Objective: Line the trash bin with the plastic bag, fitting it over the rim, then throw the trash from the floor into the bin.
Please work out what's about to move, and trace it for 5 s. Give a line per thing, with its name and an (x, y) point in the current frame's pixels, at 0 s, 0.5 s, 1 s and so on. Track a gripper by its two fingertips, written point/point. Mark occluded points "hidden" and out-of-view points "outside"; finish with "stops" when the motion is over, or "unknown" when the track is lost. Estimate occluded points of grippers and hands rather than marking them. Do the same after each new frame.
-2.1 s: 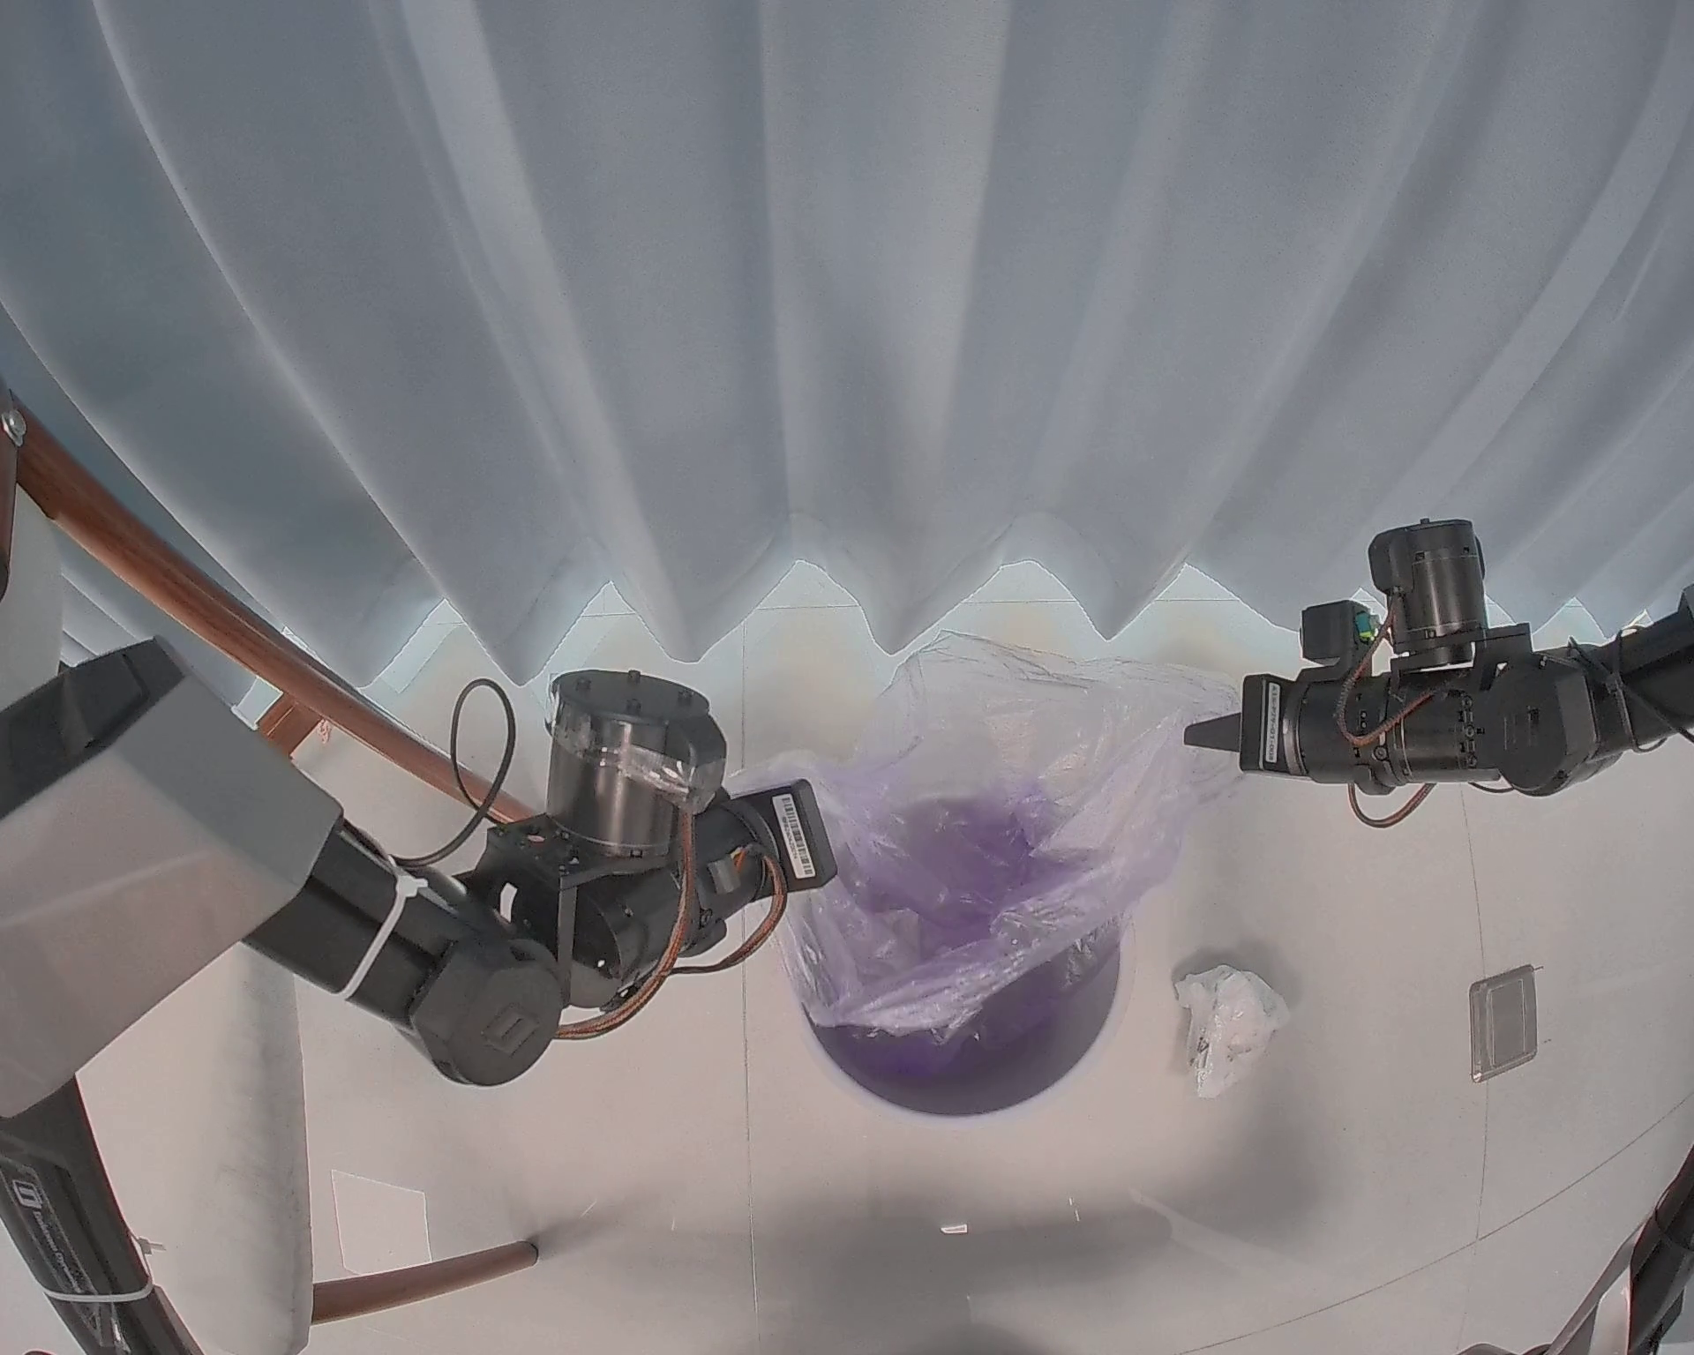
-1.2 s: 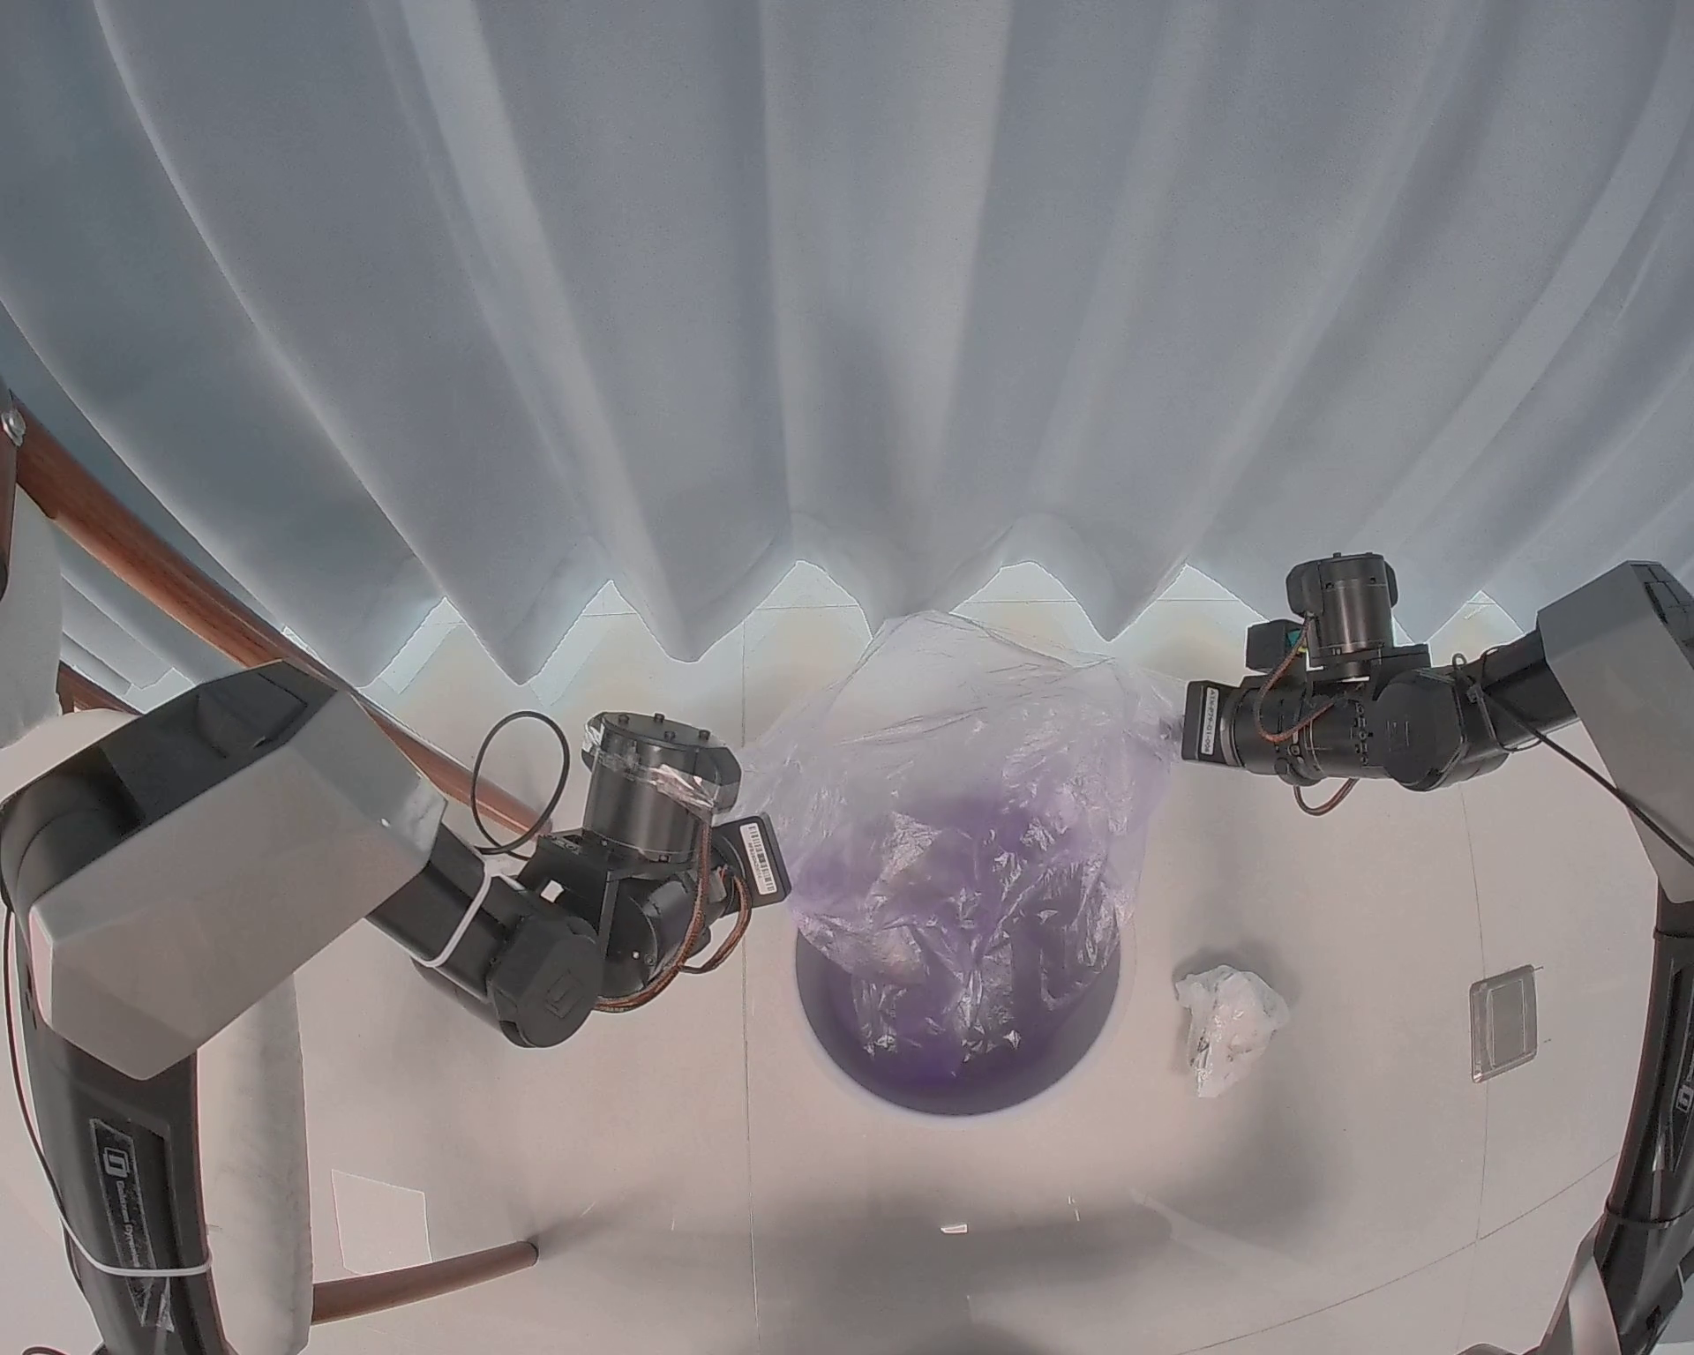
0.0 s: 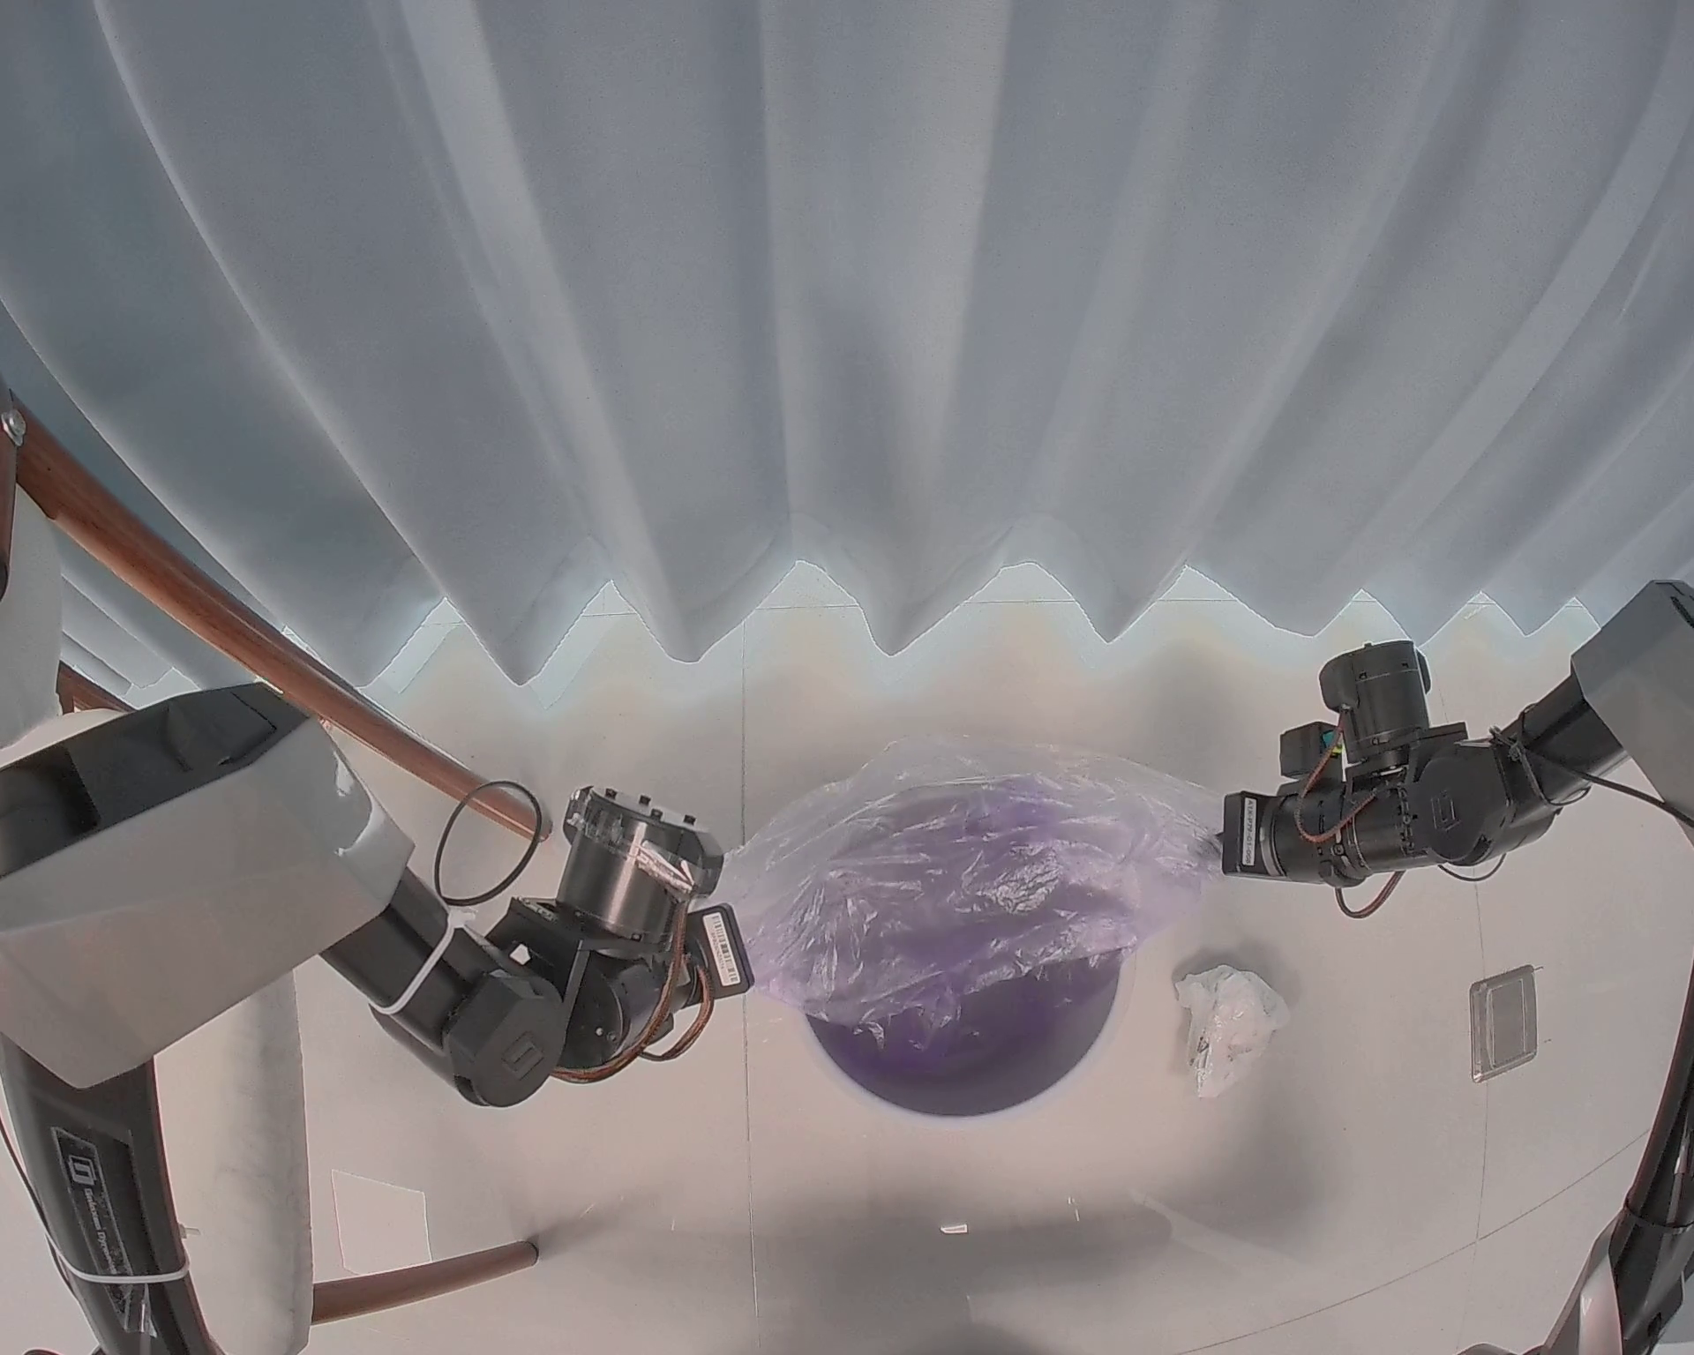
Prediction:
robot's left gripper: (693, 944)/(700, 943) (694, 974)/(700, 971) (731, 913)/(736, 910) (729, 895)/(735, 892) (694, 881)/(700, 878) (681, 859)/(686, 856) (684, 852)/(690, 849) (685, 850)/(691, 847) (684, 847)/(689, 844) (677, 894)/(683, 890) (744, 1093)/(751, 1092)
robot's right gripper: (1202, 856)/(1207, 856) (1198, 825)/(1220, 832) (1153, 790)/(1240, 870) (1097, 843)/(1200, 928) (1269, 694)/(1349, 783) (1152, 772)/(1243, 897) (1041, 887)/(1144, 1003) (1015, 874)/(1110, 990) (1067, 909)/(1103, 957) (1117, 905)/(1123, 910) (1015, 731)/(1021, 734)

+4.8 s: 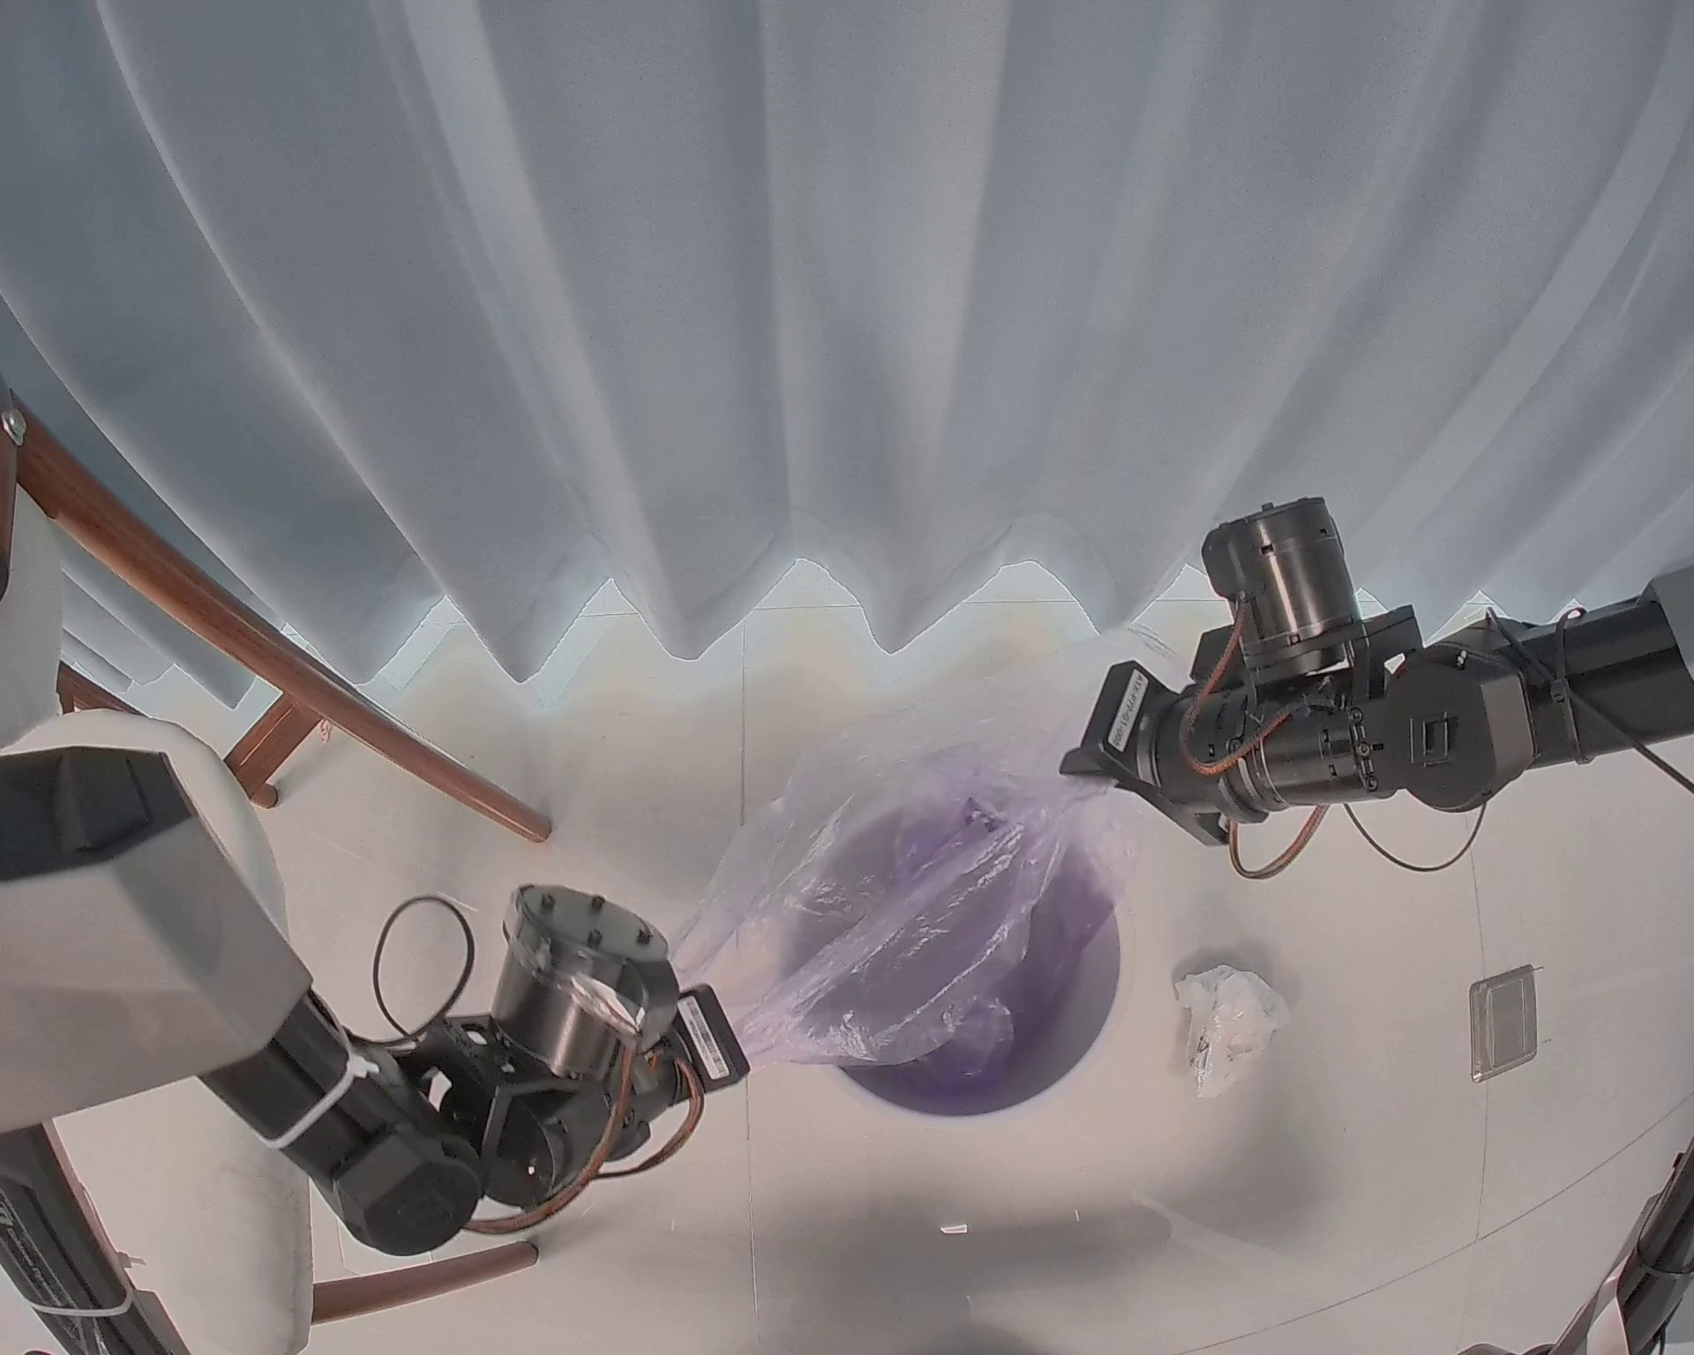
purple plastic bag: (926, 895) (949, 881) (971, 868) (1001, 874) (1032, 901) (1033, 897) (1035, 896) (1037, 895) (1028, 895) (1022, 897) (1011, 912)
robot's left gripper: (699, 1018)/(705, 1015) (800, 1152)/(807, 1151) (832, 1134)/(839, 1132) (848, 1118)/(855, 1117) (880, 1159)/(887, 1158) (889, 1153)/(896, 1152) (898, 1146)/(906, 1145) (896, 1145)/(904, 1144) (805, 1084)/(957, 1045) (727, 965)/(869, 918) (788, 989)/(811, 983)
robot's right gripper: (1072, 773)/(1078, 778) (1003, 767)/(1010, 770) (1152, 756)/(1157, 759) (1189, 823)/(1194, 825) (1194, 845)/(1213, 856) (1149, 945)/(1238, 997) (1071, 942)/(1170, 998) (1119, 971)/(1124, 974) (1123, 991)/(1129, 994) (1123, 988)/(1129, 990) (1106, 1034)/(1112, 1036)

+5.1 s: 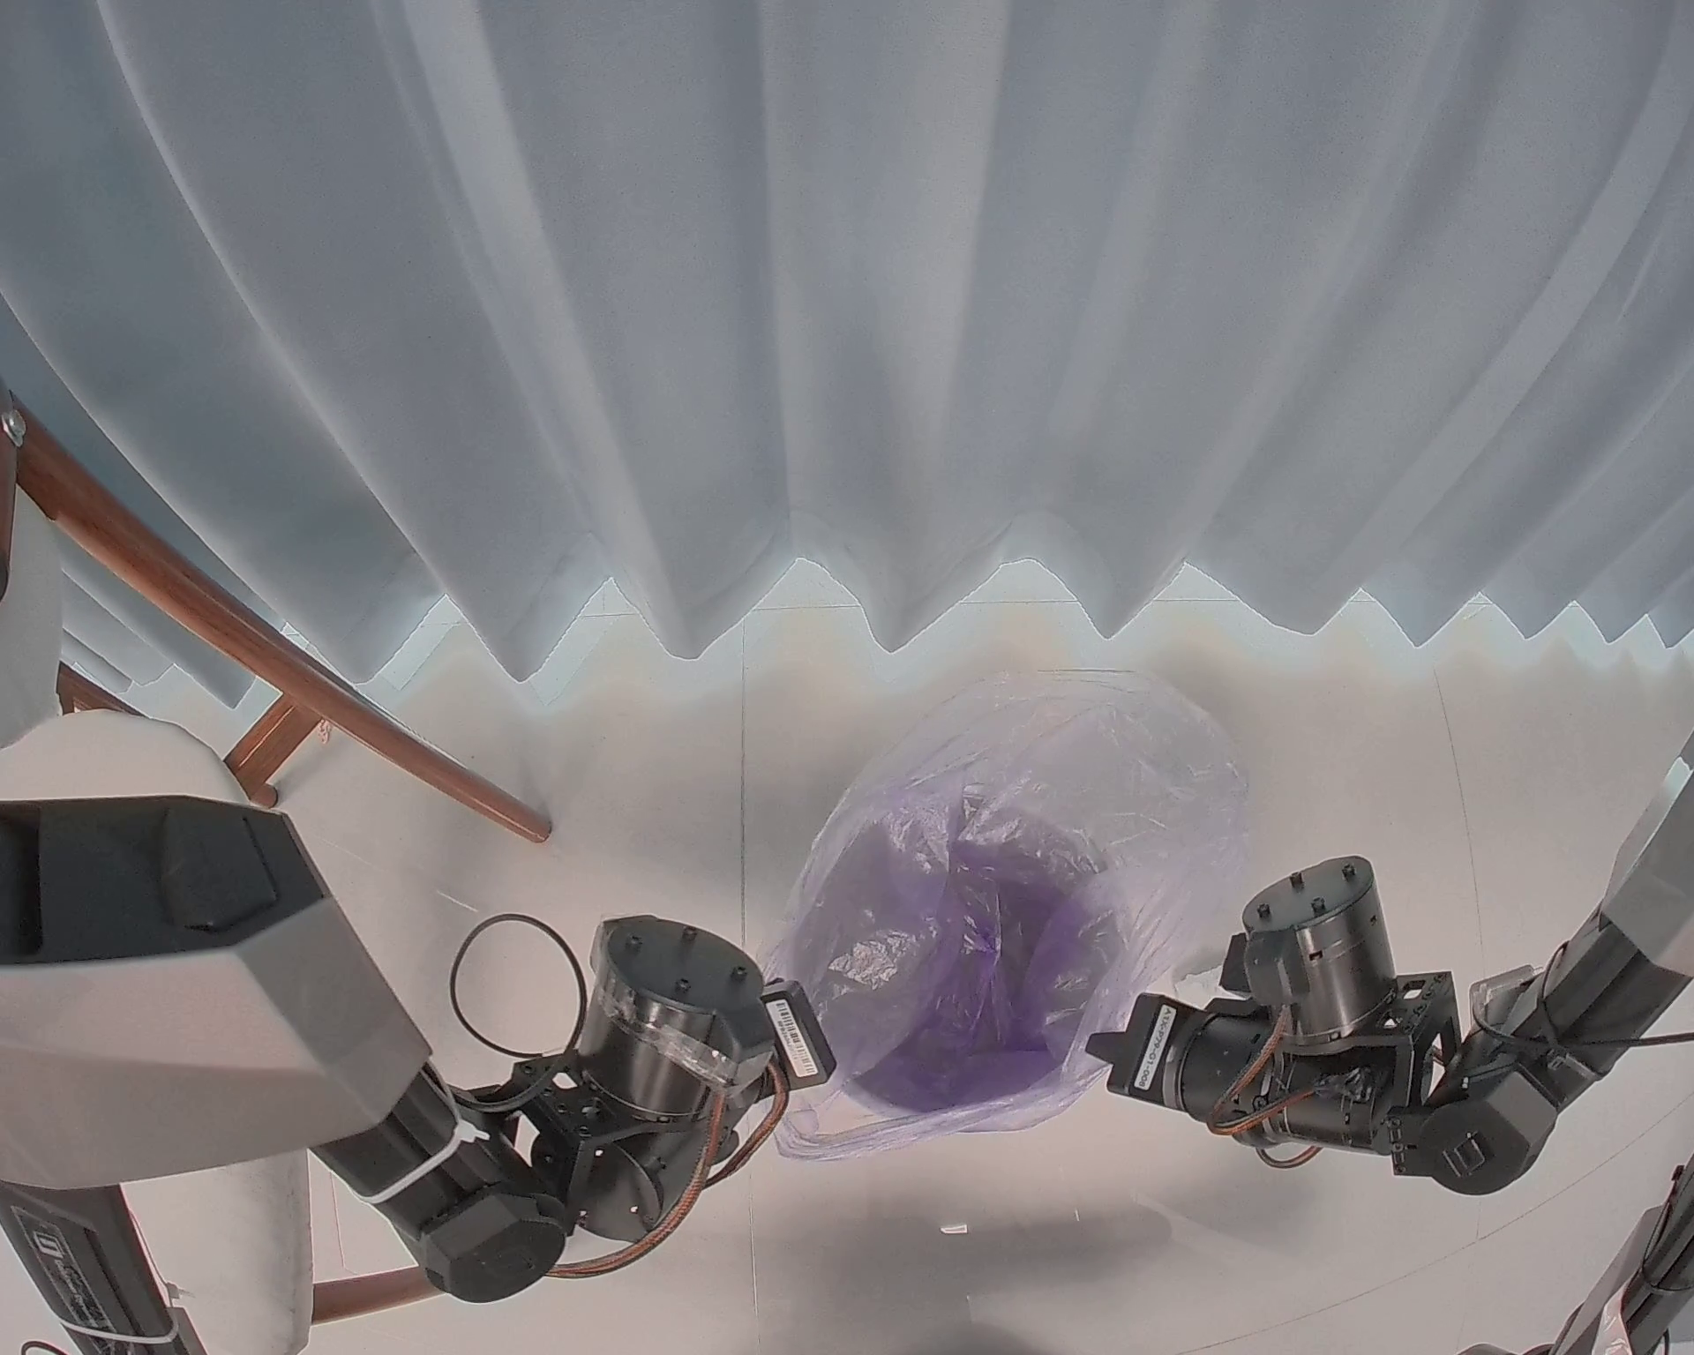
purple plastic bag: (1008, 916) (948, 987) (956, 986) (965, 985) (974, 985) (977, 998) (995, 953) (996, 941) (997, 928) stops
robot's left gripper: (774, 989)/(781, 987) (687, 1078)/(694, 1077) (686, 1079)/(693, 1079) (715, 1024)/(721, 1023) (711, 1077)/(718, 1076) (695, 1080)/(702, 1080) (724, 1010)/(730, 1009) (702, 1009)/(761, 995) (647, 984)/(786, 948) (765, 904)/(921, 878) (992, 840)/(1141, 763)
robot's right gripper: (1098, 1047)/(1104, 1049) (1051, 1162)/(1058, 1162) (1081, 1139)/(1088, 1141) (1113, 1085)/(1120, 1087) (1096, 1147)/(1102, 1148) (1092, 1157)/(1099, 1158) (1123, 1098)/(1130, 1099) (1108, 1092)/(1183, 1111) (1069, 1125)/(1180, 1138) (1113, 1084)/(1202, 1105) (1190, 986)/(1272, 1031)

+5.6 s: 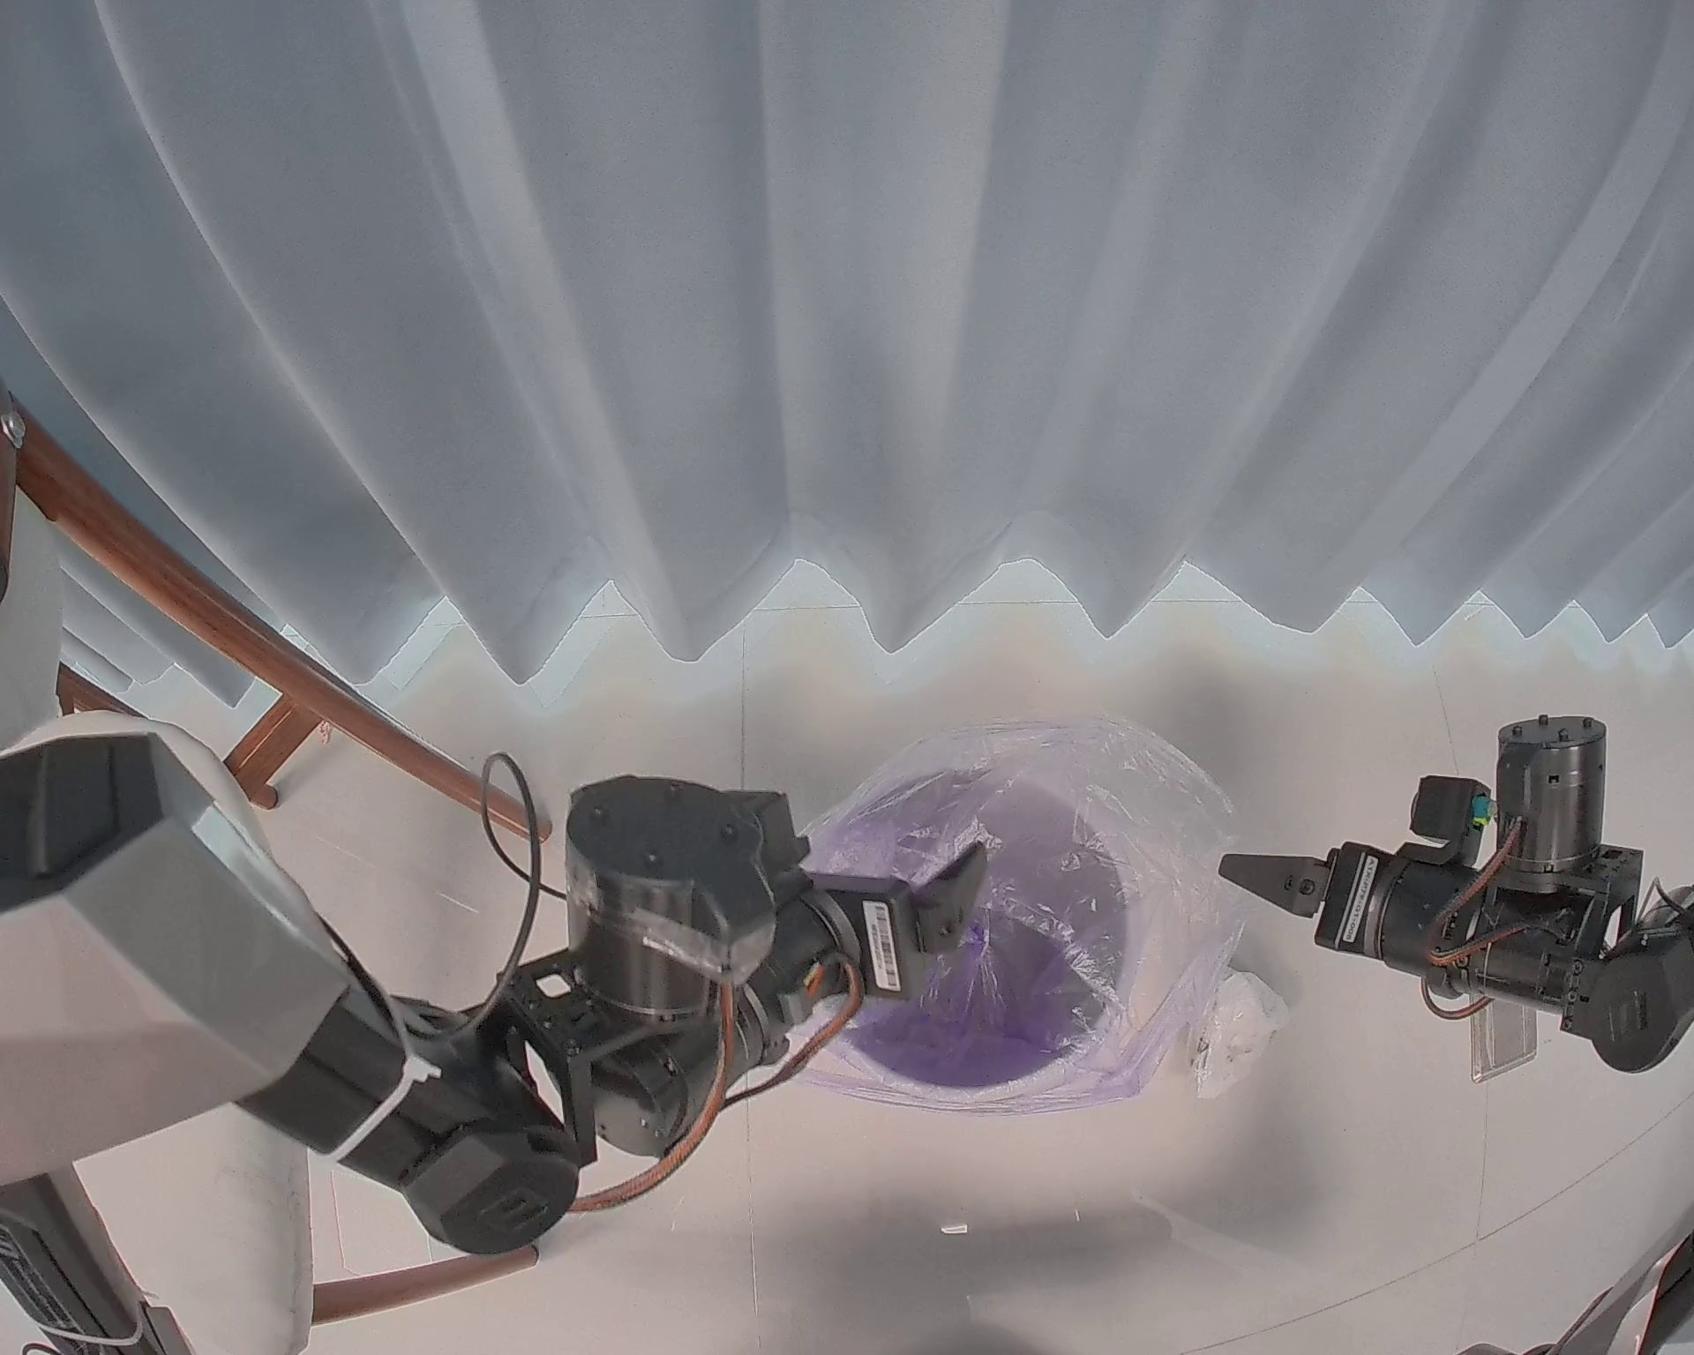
purple plastic bag: (993, 921) (993, 921) (991, 921) (984, 917) (974, 910) (963, 902) (954, 932) (963, 955) (941, 1048) (929, 1107) (930, 1122)
round trash bin: (966, 934) (966, 934) (966, 934) (966, 934) (966, 934) (966, 934) (966, 934) (974, 940) (949, 1038) (930, 1099) (925, 1119)
robot's left gripper: (809, 845)/(974, 853) (764, 817)/(912, 831) (725, 784)/(861, 786) (815, 806)/(821, 806) (808, 770)/(814, 769) (800, 749)/(806, 747) (776, 794)/(781, 792) (794, 862)/(799, 860) (755, 949)/(761, 947) (714, 998)/(721, 997) (706, 1019)/(713, 1018)
robot's right gripper: (1230, 872)/(1321, 896) (1210, 890)/(1304, 913) (1188, 864)/(1282, 888) (1172, 893)/(1267, 916) (1181, 830)/(1214, 840) (1164, 764)/(1169, 767) (1145, 810)/(1150, 813) (1130, 876)/(1134, 879) (1121, 989)/(1126, 992) (1124, 1051)/(1130, 1053) (1139, 1038)/(1145, 1040)

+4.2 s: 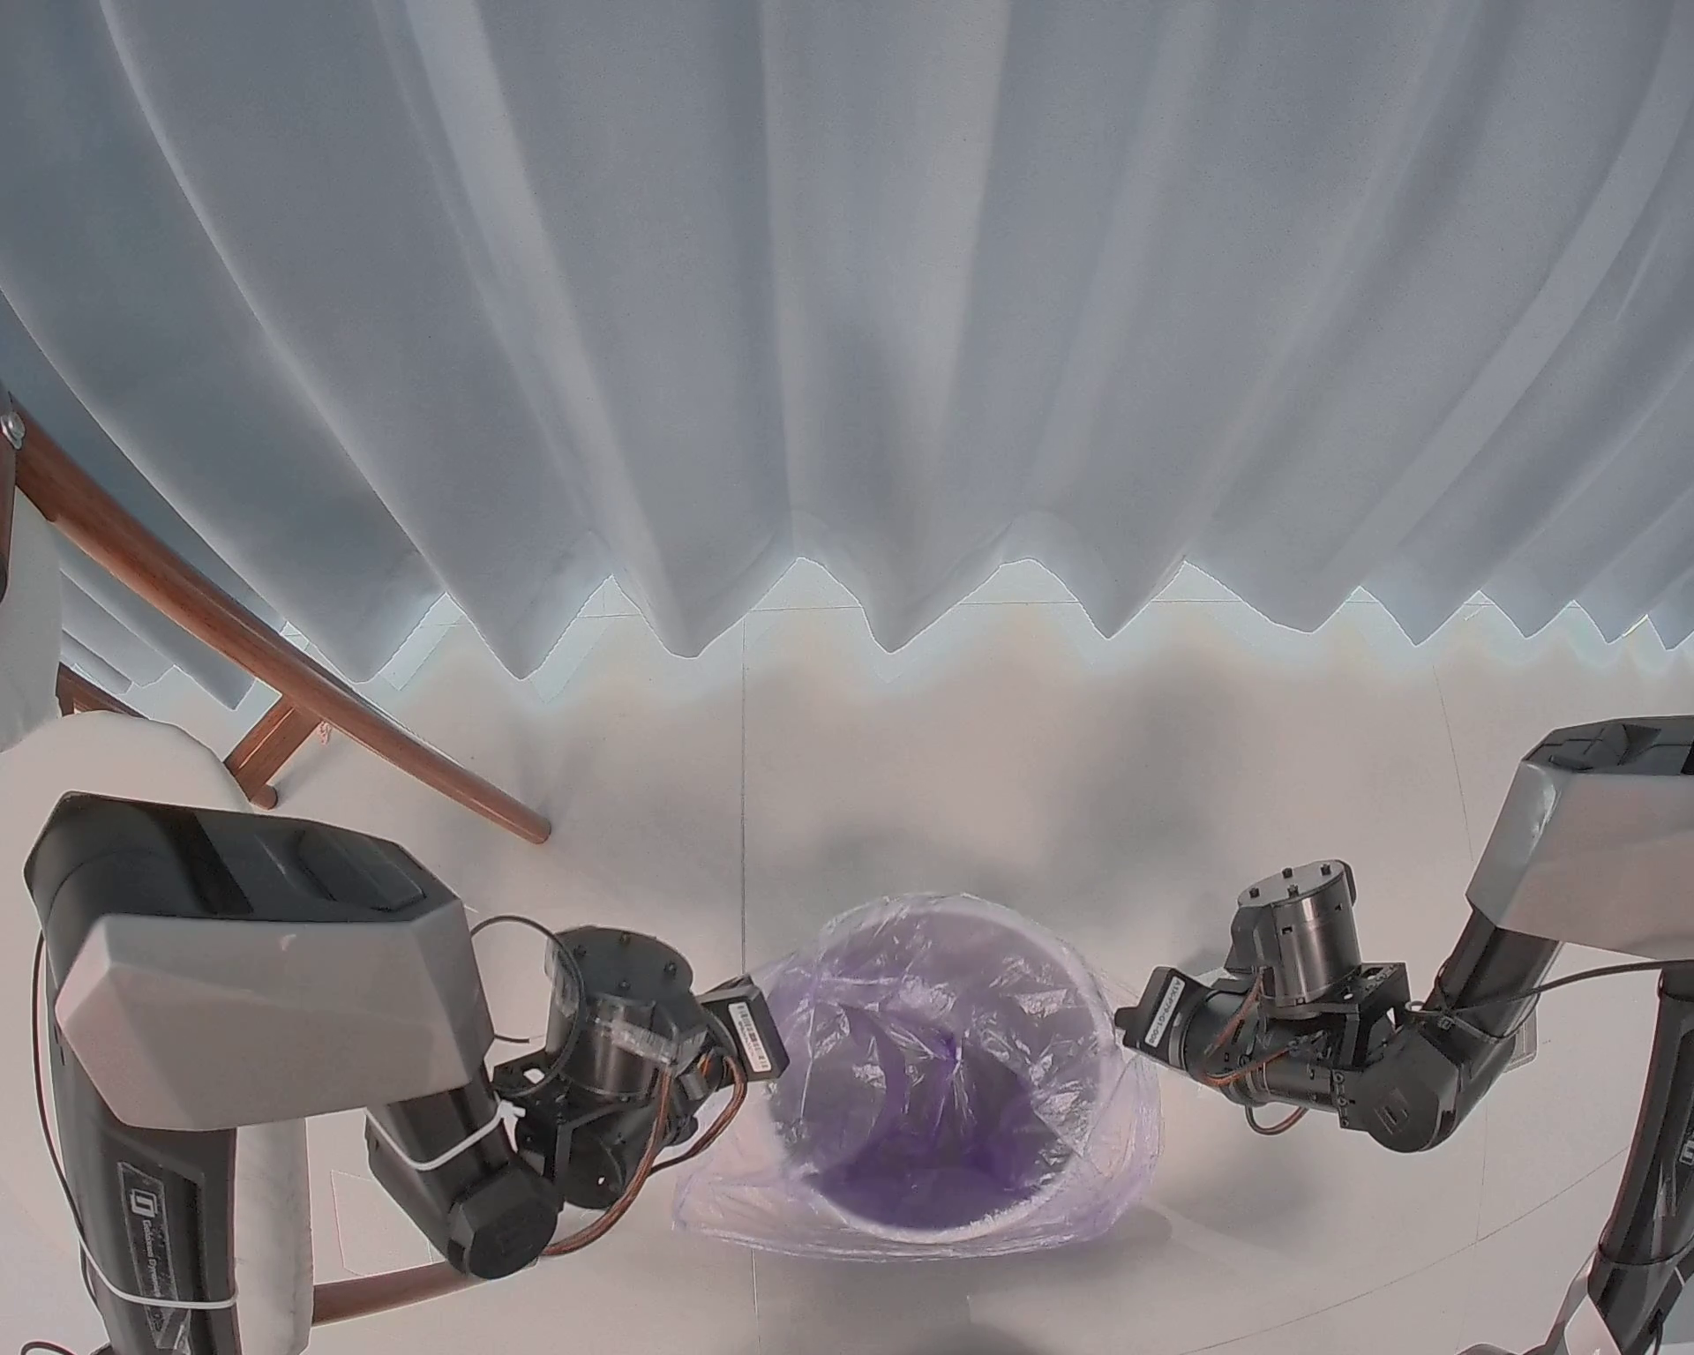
purple plastic bag: (932, 1085) (926, 1122) (932, 1122) (924, 1073) (920, 1046) (918, 1028) (915, 948) (917, 863) (916, 839) (836, 784) (780, 767)
round trash bin: (940, 1077) (924, 1114) (926, 1122) (925, 1075) (924, 1048) (923, 1033) (921, 949) (922, 857) (919, 835) (840, 782) (785, 765)
robot's left gripper: (741, 983)/(747, 982) (708, 1020)/(714, 1019) (704, 1003)/(710, 1002) (700, 971)/(707, 969) (643, 942)/(770, 906) (558, 979)/(680, 932) (484, 969)/(585, 914) (551, 861)/(645, 789) (705, 934)/(801, 850) (738, 1029)/(849, 967) (681, 987)/(789, 920)
robot's right gripper: (1123, 1024)/(1128, 1026) (1131, 1048)/(1137, 1050) (1139, 1012)/(1145, 1014) (1130, 959)/(1153, 975) (1137, 897)/(1219, 973) (1235, 897)/(1305, 980) (1281, 933)/(1346, 1012) (1234, 985)/(1308, 1052) (1168, 955)/(1239, 1022) (1123, 958)/(1200, 1017) (1033, 911)/(1119, 963)

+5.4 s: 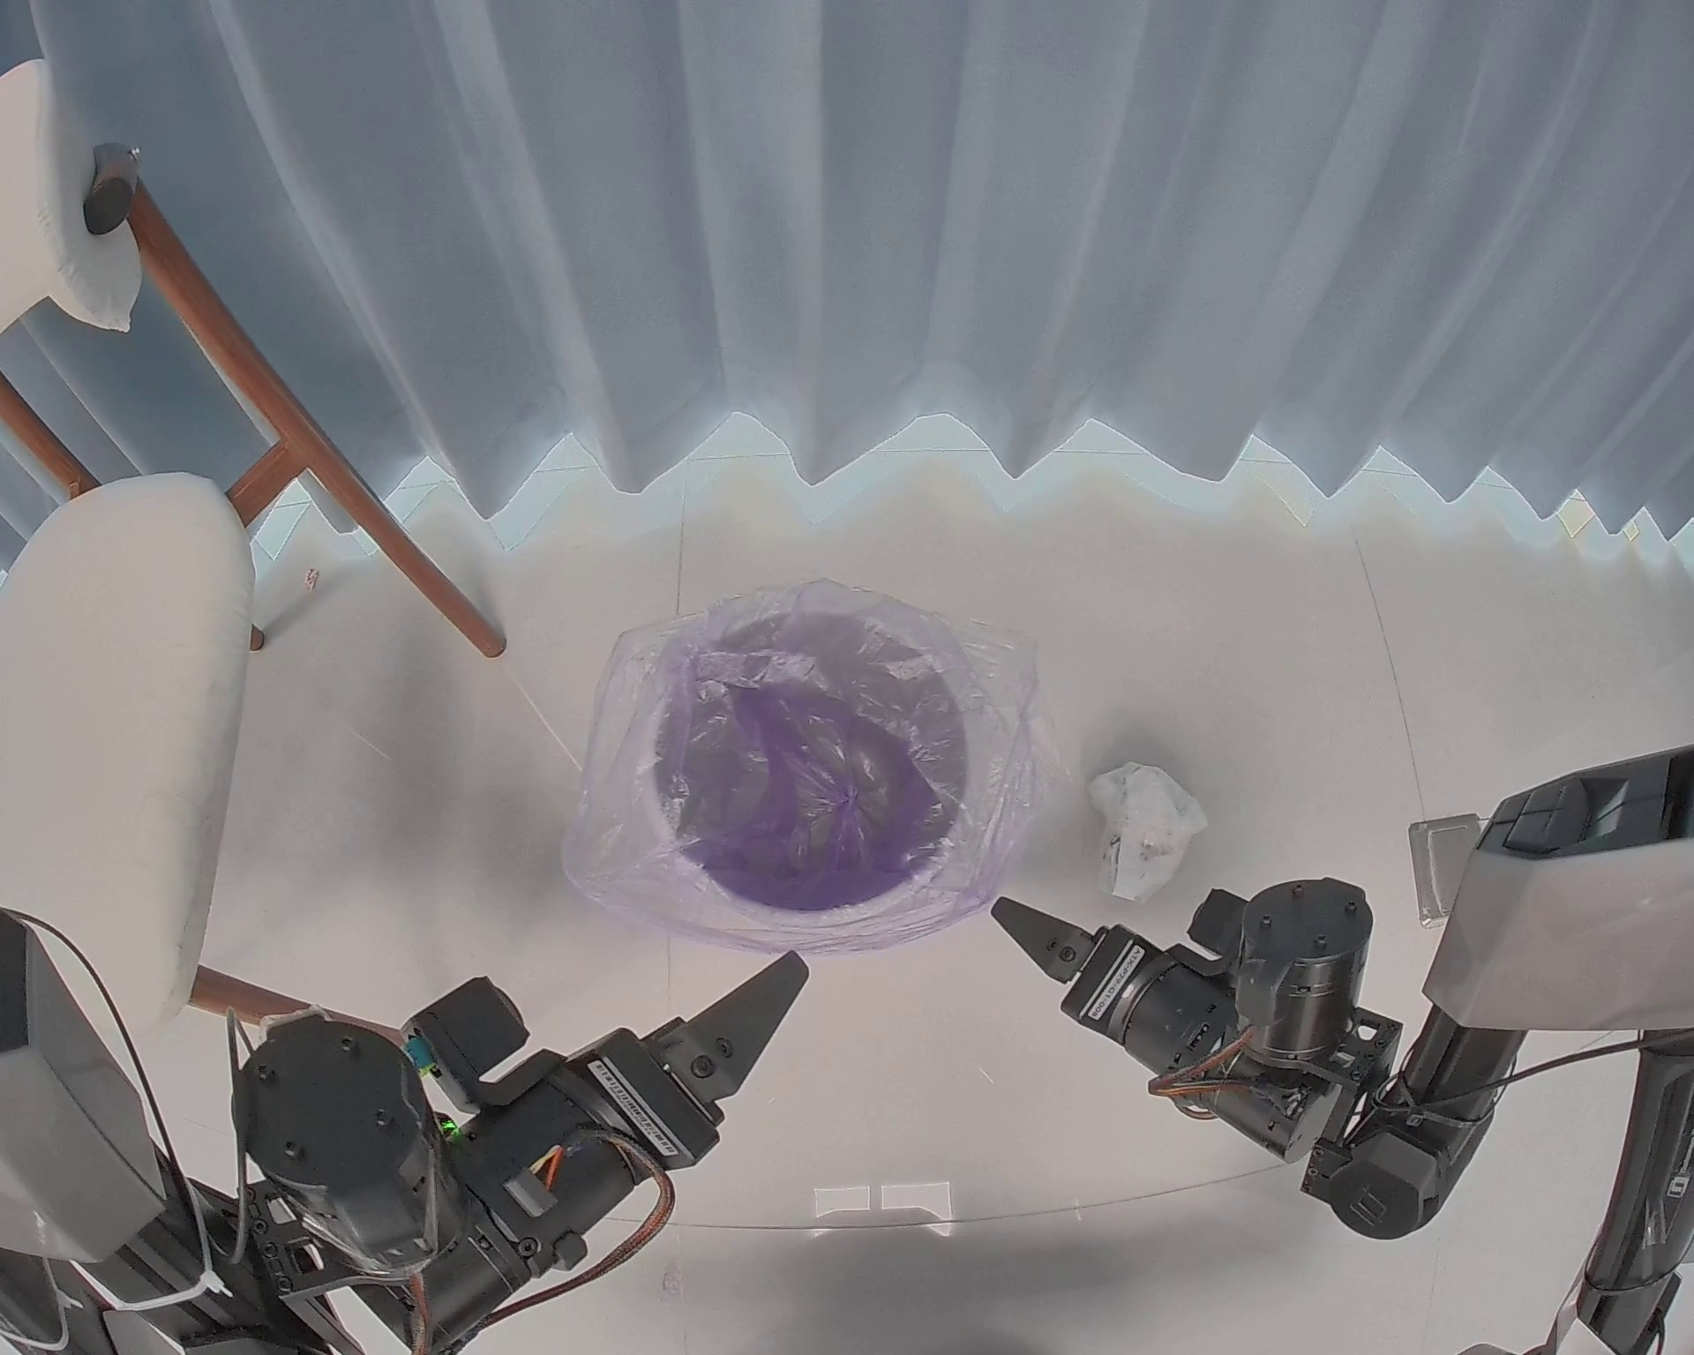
purple plastic bag: (807, 767) (879, 786) (881, 789) (874, 793) (888, 802) (892, 802) (892, 802) (892, 802) (892, 802) (885, 805) (879, 807)
round trash bin: (810, 765) (879, 781) stops
robot's left gripper: (685, 1025)/(795, 968) (738, 1067)/(847, 1008) (763, 1078)/(862, 1006) (774, 1108)/(881, 1050) (804, 1158)/(923, 1118) (792, 1151)/(910, 1108) (703, 1149)/(829, 1112) (557, 998)/(659, 927) (580, 952)/(671, 880) (598, 967)/(674, 910) (630, 942)/(634, 939)
robot's right gripper: (1004, 914)/(1092, 964) (1046, 863)/(1123, 922) (1064, 871)/(1120, 916) (1086, 908)/(1091, 911) (1100, 924)/(1104, 927) (1074, 910)/(1091, 923) (1122, 900)/(1195, 974) (1162, 873)/(1234, 956) (1146, 895)/(1221, 975) (1140, 902)/(1216, 981) (1134, 908)/(1208, 989)

